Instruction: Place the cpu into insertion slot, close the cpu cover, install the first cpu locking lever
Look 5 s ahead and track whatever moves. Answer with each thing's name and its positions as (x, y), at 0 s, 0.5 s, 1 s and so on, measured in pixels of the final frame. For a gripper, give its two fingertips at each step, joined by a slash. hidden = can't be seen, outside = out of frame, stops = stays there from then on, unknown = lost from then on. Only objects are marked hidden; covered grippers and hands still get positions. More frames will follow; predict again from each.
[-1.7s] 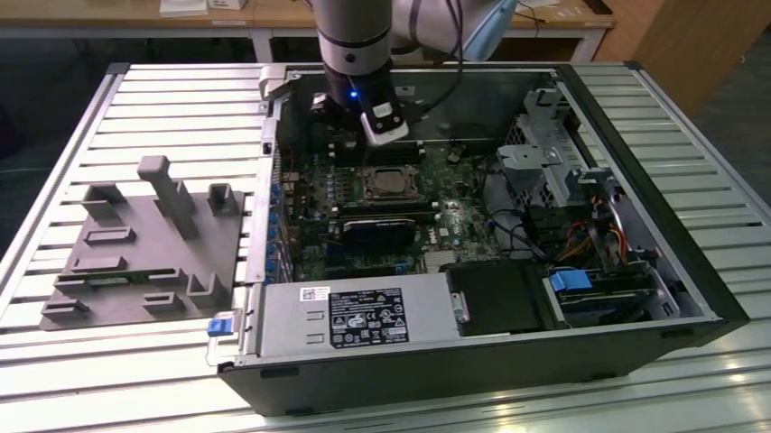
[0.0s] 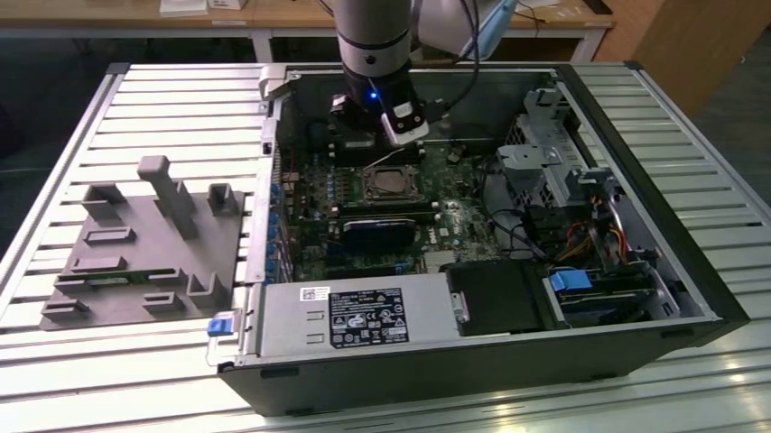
gripper: (381, 148)/(381, 148) (387, 148)/(387, 148) (387, 151)/(387, 151) (388, 154)/(388, 154) (389, 156)/(389, 155) (389, 155)/(389, 155) (389, 157)/(389, 157) stops

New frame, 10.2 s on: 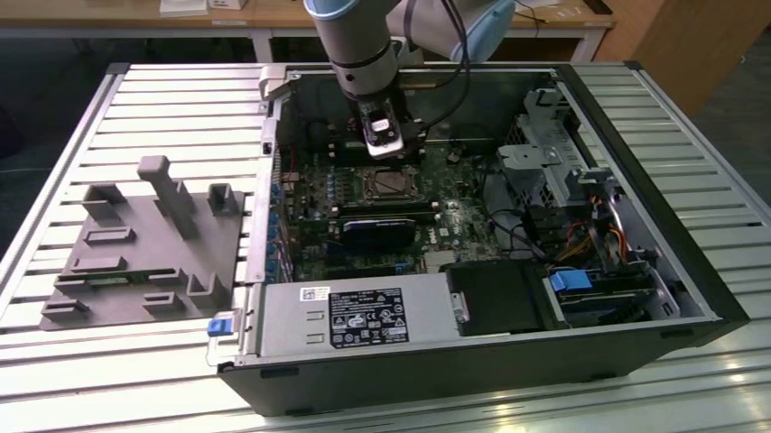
gripper: (397, 168)/(397, 168) (397, 168)/(397, 168) (397, 165)/(397, 165) (398, 162)/(398, 162) (398, 157)/(398, 157) (397, 157)/(397, 157) (391, 159)/(391, 159) (387, 161)/(387, 161) stops

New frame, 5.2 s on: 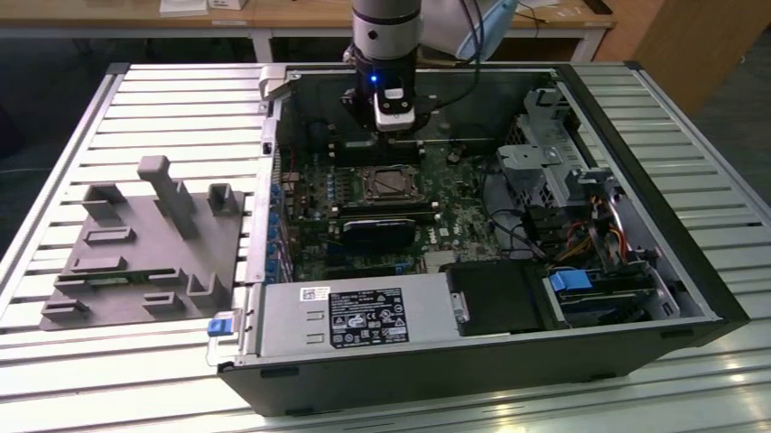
gripper: (385, 155)/(385, 155) (385, 157)/(385, 157) (386, 162)/(386, 162) (387, 168)/(387, 168) (388, 173)/(388, 173) (389, 178)/(389, 178) (389, 179)/(389, 179) (390, 177)/(390, 176) (390, 178)/(390, 178) (391, 182)/(390, 182) (391, 186)/(391, 186)

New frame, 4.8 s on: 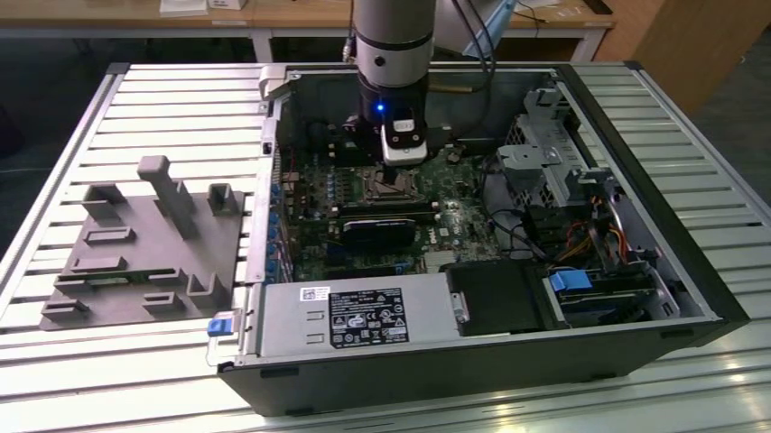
gripper: (391, 184)/(391, 184) (391, 188)/(391, 188) (392, 190)/(392, 190) (391, 191)/(391, 191) (390, 193)/(390, 193) (384, 196)/(384, 196) (380, 201)/(380, 200) (379, 202)/(379, 202) stops

